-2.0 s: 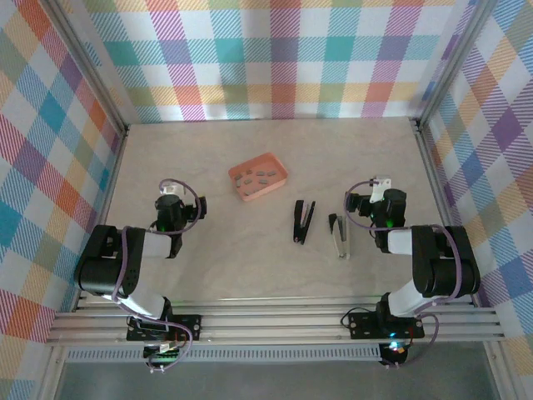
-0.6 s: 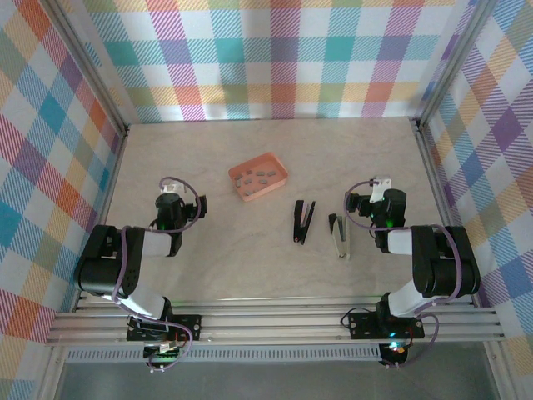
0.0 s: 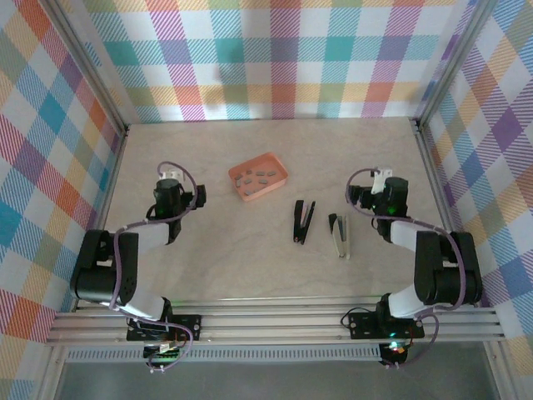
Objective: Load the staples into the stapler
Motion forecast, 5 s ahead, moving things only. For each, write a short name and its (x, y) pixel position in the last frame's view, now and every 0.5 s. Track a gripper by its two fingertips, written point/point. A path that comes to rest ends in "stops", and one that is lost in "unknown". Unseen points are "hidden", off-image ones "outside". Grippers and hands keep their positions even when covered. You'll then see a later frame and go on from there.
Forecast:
white stapler: (340, 235) (340, 235) (340, 235) (340, 235) (340, 234) (340, 234) (331, 206) (315, 176) (309, 182) (323, 194) (331, 191)
robot's left gripper: (169, 189)/(197, 187) (164, 143)/(194, 135) (207, 169)/(231, 165) (221, 191)/(243, 190) (221, 194)/(244, 193) (223, 188)/(246, 188) (243, 175)/(264, 178) (280, 167)/(295, 174) (294, 167)/(305, 172) (294, 170)/(301, 172) (274, 172)/(286, 175)
robot's right gripper: (351, 186)/(378, 186) (358, 148)/(386, 151) (340, 204)/(369, 209) (339, 226)/(365, 231) (330, 227)/(350, 228) (333, 226)/(342, 227) (332, 206)/(340, 208) (312, 161)/(318, 163) (310, 152)/(314, 155) (311, 152)/(317, 155) (320, 178)/(339, 186)

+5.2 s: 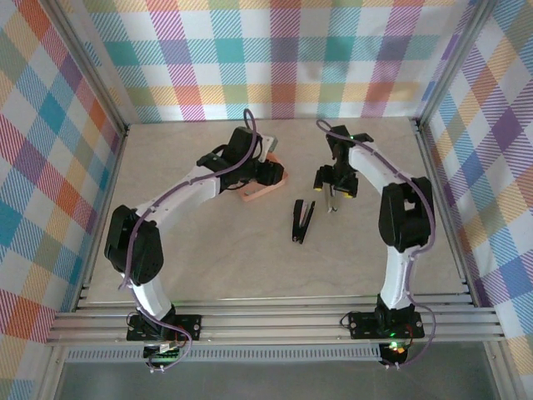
white stapler: (331, 191) (332, 191) (335, 190) (316, 166) (316, 164) (310, 164) (304, 164) (294, 166) (284, 170) (287, 176) (289, 178)
robot's left gripper: (268, 169)/(280, 173) (260, 169)/(274, 173) (260, 169)/(274, 172) (282, 151)/(301, 154) (292, 153)/(309, 154) (294, 153)/(310, 152) (301, 150)/(307, 150) (292, 154)/(298, 155) (288, 159)/(290, 166) (291, 161)/(292, 169) (291, 162)/(291, 170)
robot's right gripper: (321, 189)/(343, 195) (326, 190)/(345, 192) (330, 189)/(338, 190) (313, 167)/(319, 162) (305, 167)/(311, 161) (304, 164)/(311, 158) (302, 165)/(308, 159) (301, 169)/(314, 158) (311, 174)/(321, 161) (293, 180)/(298, 166) (289, 175)/(289, 173)

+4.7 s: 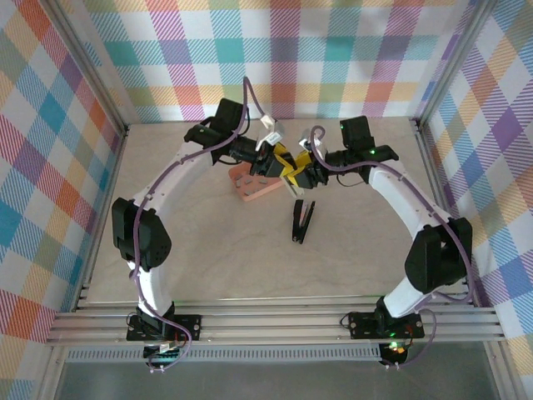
white stapler: (288, 177) (290, 178) (291, 179) (295, 182) (300, 190) (302, 193) (303, 193) (304, 181) (304, 173) (302, 175) (300, 178)
robot's left gripper: (292, 162)/(292, 169) (289, 161)/(289, 171) (283, 157)/(285, 168) (280, 164)/(281, 167) (281, 173)/(281, 176) (280, 178)/(281, 181) (280, 176)/(282, 188) (281, 181)/(282, 192) (283, 177)/(284, 188) (286, 171)/(287, 182) (291, 169)/(290, 180)
robot's right gripper: (289, 177)/(292, 166) (290, 175)/(290, 173) (295, 177)/(295, 174) (296, 178)/(296, 175) (301, 183)/(302, 180) (303, 184)/(304, 182) (304, 189)/(305, 186) (306, 177)/(307, 173) (305, 170)/(306, 167) (303, 173)/(303, 170) (301, 175)/(301, 171)

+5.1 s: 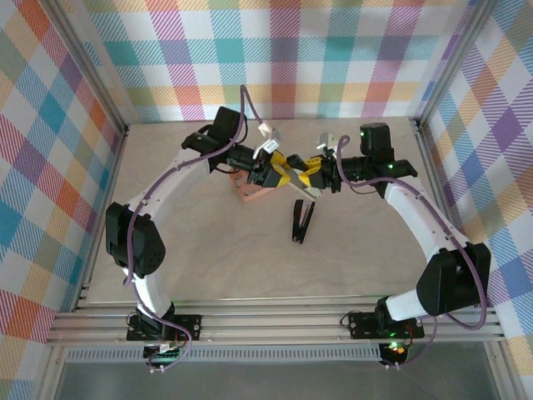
white stapler: (300, 178) (292, 183) (288, 185) (290, 185) (297, 186) (294, 181) (275, 165) (277, 148) (286, 148) (291, 147) (302, 153)
robot's left gripper: (290, 170)/(290, 180) (285, 174)/(285, 181) (281, 178)/(281, 187) (281, 178)/(281, 187) (277, 171)/(277, 180) (265, 162)/(266, 170) (260, 143)/(262, 152) (268, 137)/(274, 144) (276, 138)/(283, 146) (278, 138)/(286, 146) (280, 143)/(287, 151)
robot's right gripper: (300, 175)/(301, 172) (298, 178)/(301, 163) (288, 178)/(290, 163) (287, 174)/(288, 172) (322, 173)/(323, 170) (337, 190)/(339, 188) (340, 190)/(345, 189) (325, 163)/(331, 177) (315, 147)/(314, 171) (307, 141)/(302, 163) (305, 143)/(304, 145)

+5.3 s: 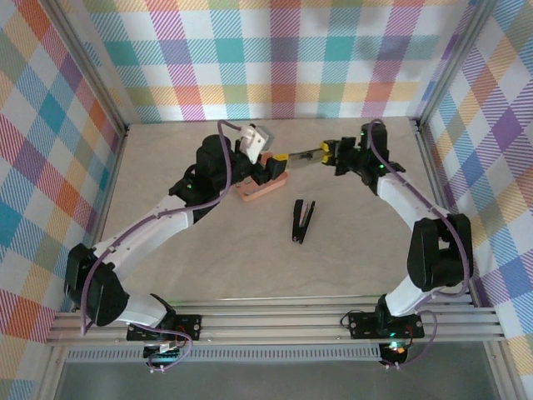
white stapler: (310, 157) (329, 180) (335, 177) (329, 174) (324, 172) (324, 175) (323, 199) (323, 217) stops
robot's left gripper: (272, 141)/(287, 156) (273, 148)/(288, 161) (302, 167)/(318, 171) (310, 180)/(325, 181) (313, 180)/(322, 181) (320, 176)/(320, 176) (339, 188)/(339, 188) (324, 203)/(328, 203) (271, 187)/(275, 186) (267, 192)/(270, 191) (268, 191)/(270, 191)
robot's right gripper: (321, 146)/(321, 150) (326, 169)/(328, 171) (333, 162)/(335, 164) (324, 159)/(326, 162) (321, 158)/(323, 160) (320, 153)/(328, 163) (354, 161)/(366, 175) (346, 198)/(358, 211) (319, 221)/(332, 229) (317, 225)/(325, 229) (327, 225)/(330, 227)

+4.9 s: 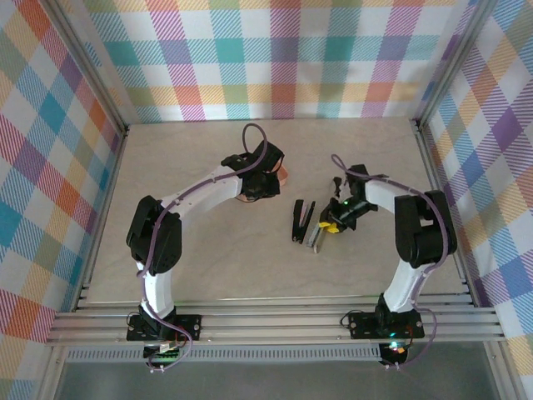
white stapler: (326, 218) (327, 220) (332, 224) (332, 226) (331, 226) (331, 226) (330, 218) (321, 191) (304, 194) stops
black stapler: (302, 221) (299, 225) (299, 233) stops
robot's left gripper: (268, 192)/(270, 191) (270, 190)/(271, 190) (292, 195)/(302, 195) (316, 213)/(328, 222) (315, 211)/(325, 221) (315, 216)/(323, 224) (313, 215)/(318, 220) (303, 196)/(311, 197) (287, 209)/(295, 208) (288, 208)/(296, 206) (284, 209)/(292, 208)
robot's right gripper: (321, 225)/(325, 228) (338, 225)/(338, 225) (343, 224)/(343, 224) (342, 223)/(342, 223) (342, 223)/(342, 223) (342, 223)/(342, 223) (343, 219)/(343, 219) (335, 188)/(343, 192) (321, 207)/(335, 204) (313, 211)/(319, 208) (327, 203)/(328, 203)

